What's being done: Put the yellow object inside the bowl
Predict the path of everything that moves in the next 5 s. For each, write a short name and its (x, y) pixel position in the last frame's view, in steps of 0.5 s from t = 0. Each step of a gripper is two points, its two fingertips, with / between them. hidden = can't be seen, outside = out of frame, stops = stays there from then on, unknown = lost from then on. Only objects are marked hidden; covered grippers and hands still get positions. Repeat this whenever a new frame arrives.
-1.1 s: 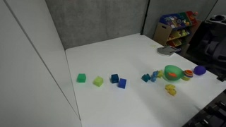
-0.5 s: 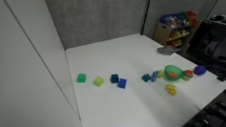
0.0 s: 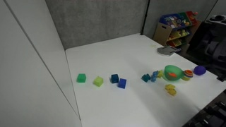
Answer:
yellow toy duck: (171, 90) (171, 90) (171, 90) (171, 90) (171, 90) (171, 90) (172, 90) (170, 83) (171, 73) (174, 66) (173, 73)
gripper: outside (213, 63)/(202, 68) (197, 72)/(186, 76) (186, 81)/(176, 84) (178, 83)/(169, 86) (178, 87)/(168, 90) (175, 90)/(169, 91) (172, 84)/(168, 85) (172, 72)/(167, 73) (179, 64)/(172, 65) (183, 59)/(172, 62)

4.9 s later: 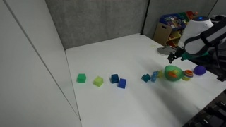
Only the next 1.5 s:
gripper: (182, 61)/(171, 63) (185, 55)/(174, 58) (192, 49)/(182, 52) (202, 44)/(192, 47)

